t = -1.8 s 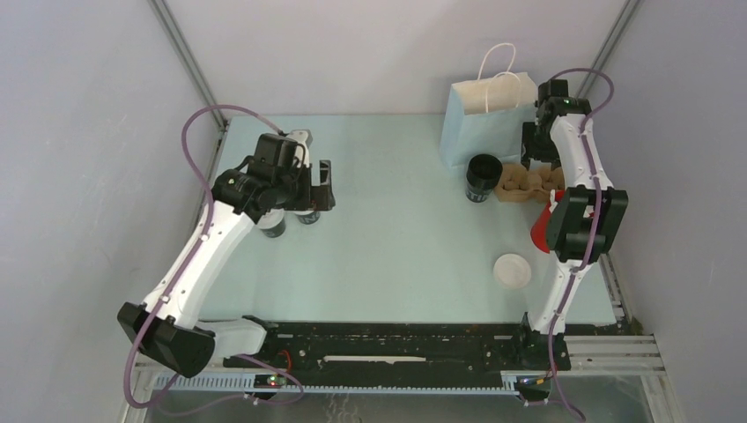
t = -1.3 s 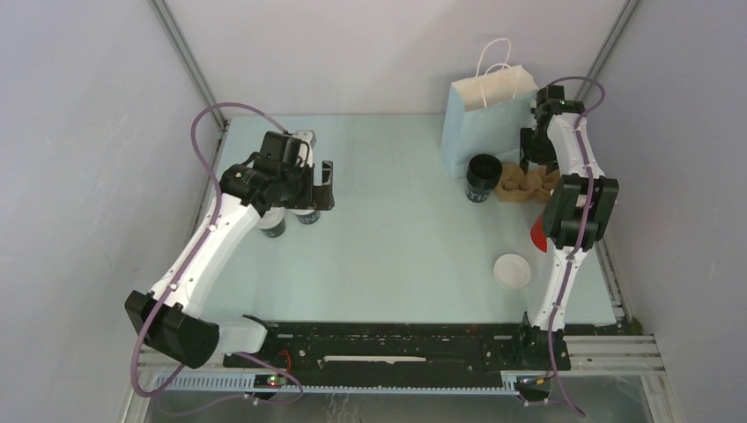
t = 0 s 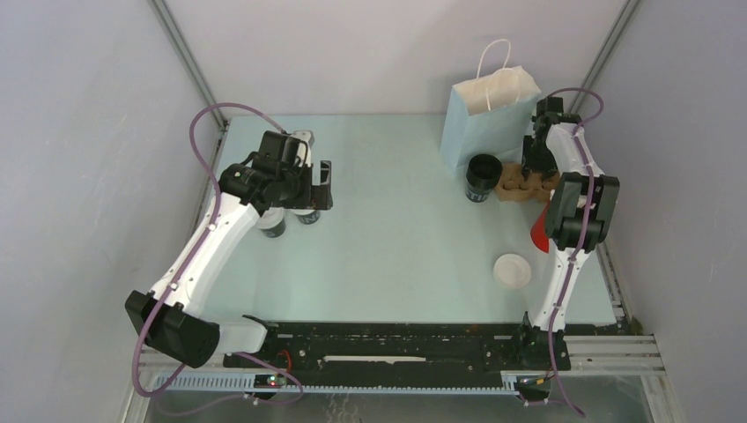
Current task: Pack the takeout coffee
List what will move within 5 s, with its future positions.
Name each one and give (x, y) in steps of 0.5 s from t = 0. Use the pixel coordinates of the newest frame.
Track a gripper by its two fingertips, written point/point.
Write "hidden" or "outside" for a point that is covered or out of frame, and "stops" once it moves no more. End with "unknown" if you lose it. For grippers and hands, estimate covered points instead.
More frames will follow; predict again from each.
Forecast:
brown pulp cup carrier: (530, 182) (534, 179) (536, 180) (533, 186) (532, 187) (532, 187) (532, 187) (537, 183) (509, 190) (454, 206) (398, 221)
robot's left gripper: (296, 202)/(330, 203) (299, 203)/(333, 204) (300, 203)/(334, 204) (302, 203)/(335, 204) (303, 203)/(336, 204) (303, 203)/(336, 205) (303, 203)/(336, 205) (303, 203)/(336, 205) (307, 203)/(339, 201) (315, 193)/(339, 175) (343, 203)/(358, 187)
robot's right gripper: (529, 179)/(543, 179) (535, 176)/(549, 177) (540, 177)/(553, 178) (534, 177)/(558, 180) (505, 187)/(515, 189) (503, 184)/(509, 185) (507, 184)/(508, 184) (518, 174)/(519, 175) (528, 143)/(529, 143) (396, 201)/(397, 200) (369, 267)/(369, 266)

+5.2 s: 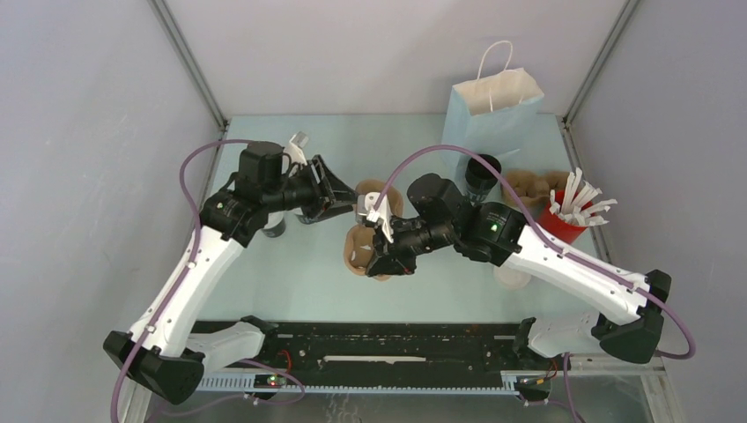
brown pulp cup carrier: (372, 229) (369, 229) (368, 229) (367, 229) (362, 230) (351, 231) (341, 230) (332, 234) (323, 235) (311, 221) (345, 198)
light blue paper bag: (490, 120) (490, 120) (490, 120) (490, 120) (490, 120) (490, 120) (490, 120) (479, 120) (413, 149) (395, 215) (418, 258)
robot's left gripper: (353, 207)/(362, 198) (353, 212)/(360, 206) (355, 214)/(357, 213) (356, 208)/(356, 208) (355, 213)/(355, 213) (342, 215)/(342, 215) (332, 213)/(332, 213) (322, 216)/(322, 216) (312, 219)/(312, 219) (291, 206)/(291, 206) (328, 179)/(328, 179)
robot's right gripper: (367, 271)/(367, 270) (362, 271)/(362, 271) (359, 269)/(359, 269) (370, 254)/(380, 233) (438, 173)/(464, 159) (513, 96)/(526, 119) (504, 65)/(513, 84) (469, 70)/(469, 70) (413, 101)/(413, 101) (392, 195)/(392, 195) (422, 211)/(427, 215)

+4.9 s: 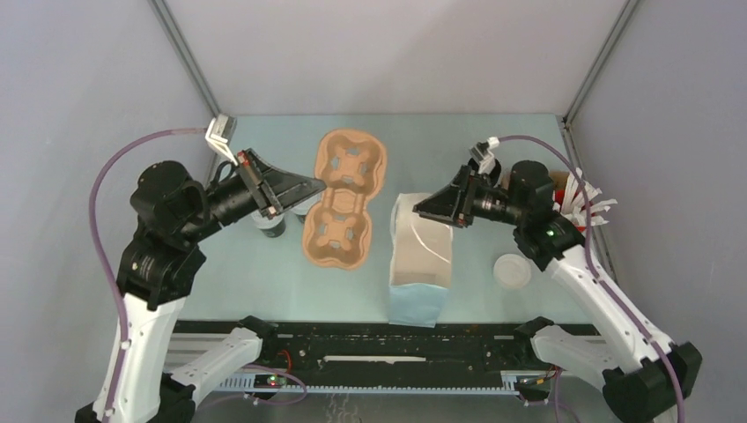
brown pulp cup carrier: (344, 199) (351, 192) (347, 193) (360, 181) (373, 171) (359, 195) (321, 203) (305, 208) (298, 218) (285, 212) (280, 194)
light blue paper bag: (420, 258) (408, 251) (425, 234) (436, 237) (443, 257) (440, 294) (440, 294) (440, 293) (439, 279) (419, 278) (409, 262)
robot's left gripper: (326, 182)/(326, 182) (329, 177)/(329, 177) (328, 175)/(328, 175) (336, 163)/(336, 163) (353, 153)/(353, 153) (340, 183)/(340, 183) (288, 191)/(288, 191) (286, 195)/(286, 195) (278, 206)/(278, 206) (265, 201)/(265, 201) (257, 182)/(257, 182)
robot's right gripper: (414, 207)/(420, 211) (409, 183)/(409, 183) (406, 157)/(406, 157) (451, 180)/(466, 187) (457, 212)/(480, 207) (416, 300)/(431, 268) (411, 339)/(416, 303) (416, 341)/(418, 307) (413, 311)/(414, 301) (394, 244)/(394, 244) (408, 213)/(408, 213)

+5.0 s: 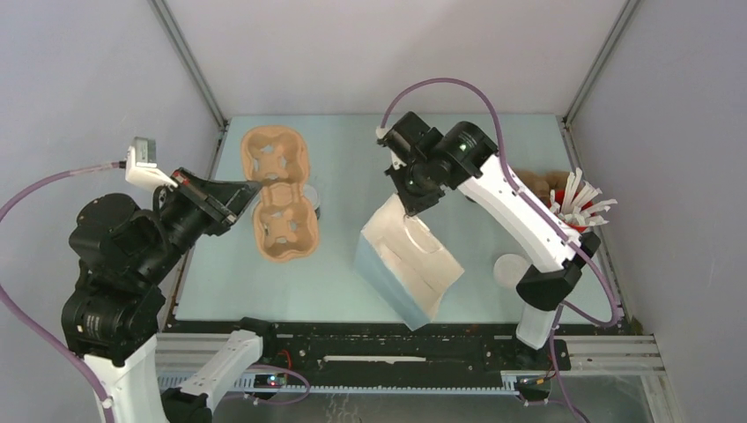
brown pulp cup carrier: (280, 193) (306, 172) (322, 162) (337, 153) (352, 147) (363, 151) (368, 153) (372, 153) (385, 152) (439, 164) (419, 185)
light blue paper bag: (409, 261) (408, 242) (407, 233) (408, 232) (409, 230) (409, 230) (409, 230) (409, 230) (408, 230) (404, 229) (387, 224)
robot's left gripper: (259, 181)/(259, 181) (285, 159)/(285, 159) (292, 150)/(292, 150) (310, 136)/(310, 136) (331, 131)/(331, 131) (346, 138)/(346, 138) (350, 140)/(350, 140) (353, 138)/(353, 138) (333, 143)/(353, 134) (356, 182)/(380, 173) (372, 181)/(372, 181)
robot's right gripper: (410, 213)/(410, 213) (420, 195)/(420, 195) (412, 172)/(433, 179) (426, 167)/(446, 139) (357, 174)/(367, 118) (365, 168)/(369, 134) (366, 167)/(370, 133) (366, 165)/(368, 139) (377, 156)/(381, 135) (429, 177)/(433, 158) (412, 204)/(411, 187)

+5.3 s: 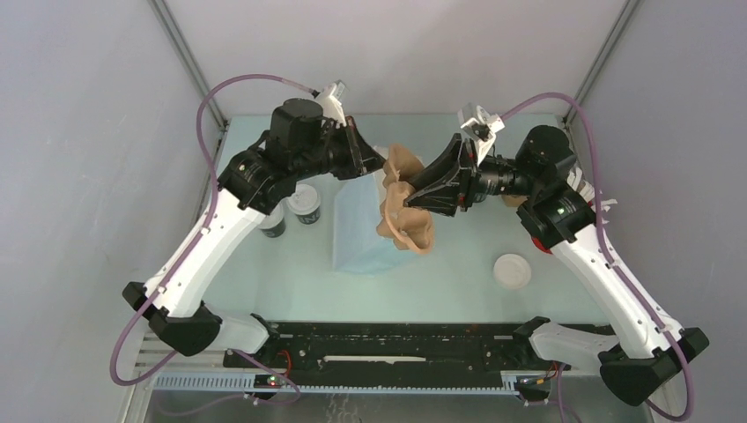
brown pulp cup carrier: (406, 199) (426, 218) (434, 246) (415, 226) (409, 221) (414, 224) (421, 222) (423, 221) (423, 223) (419, 234) (414, 241)
light blue paper bag: (376, 220) (377, 220) (384, 229) (384, 232) (385, 233) (387, 233) (389, 234) (388, 232) (386, 235) (381, 247) (373, 256)
robot's left gripper: (385, 162)/(385, 162) (394, 176)/(394, 176) (398, 177)/(398, 177) (404, 180)/(404, 180) (407, 180)/(407, 180) (408, 180)/(408, 180) (409, 184)/(409, 184) (409, 186)/(409, 186) (409, 186)/(409, 186) (409, 182)/(409, 182) (411, 180)/(411, 180)
robot's right gripper: (405, 198)/(404, 185) (425, 218)/(427, 208) (433, 246)/(434, 235) (413, 217)/(415, 206) (412, 229)/(413, 218) (418, 226)/(420, 217) (422, 222)/(426, 211) (425, 221)/(430, 212) (422, 226)/(427, 216) (414, 245)/(417, 231) (409, 253)/(409, 240)

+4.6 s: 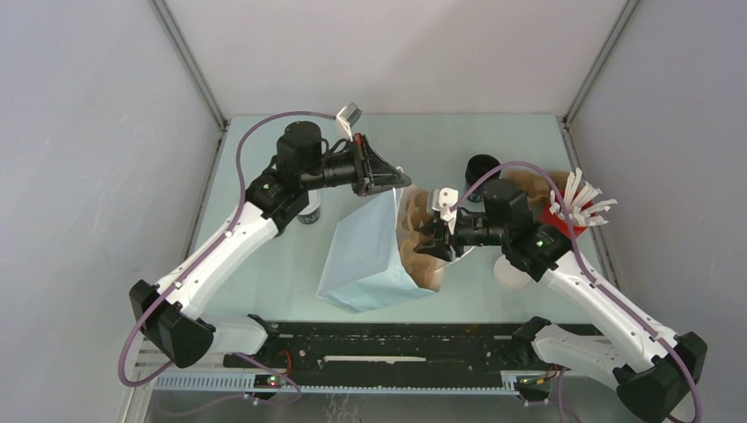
brown pulp cup carrier: (418, 237) (412, 242) (415, 244) (426, 248) (423, 250) (415, 254) (411, 257) (407, 261) (404, 261) (404, 261) hidden
light blue paper bag: (379, 250) (370, 258) (376, 262) (409, 257) (411, 260) (409, 262) (409, 261) (406, 259) (399, 252) (401, 247) (413, 217)
robot's left gripper: (410, 180)/(410, 180) (413, 181)/(413, 181) (421, 186)/(421, 186) (436, 178)/(436, 178) (414, 188)/(414, 188) (401, 191)/(401, 191) (397, 194)/(397, 194) (395, 193)/(395, 193) (394, 193)/(394, 193) (394, 194)/(394, 194) (364, 155)/(364, 155)
robot's right gripper: (414, 248)/(416, 234) (408, 254)/(408, 240) (404, 253)/(403, 239) (421, 249)/(424, 235) (422, 248)/(428, 236) (412, 249)/(418, 235) (410, 251)/(417, 236) (411, 255)/(420, 233) (405, 202)/(437, 181) (404, 230)/(432, 238) (421, 160)/(421, 160)

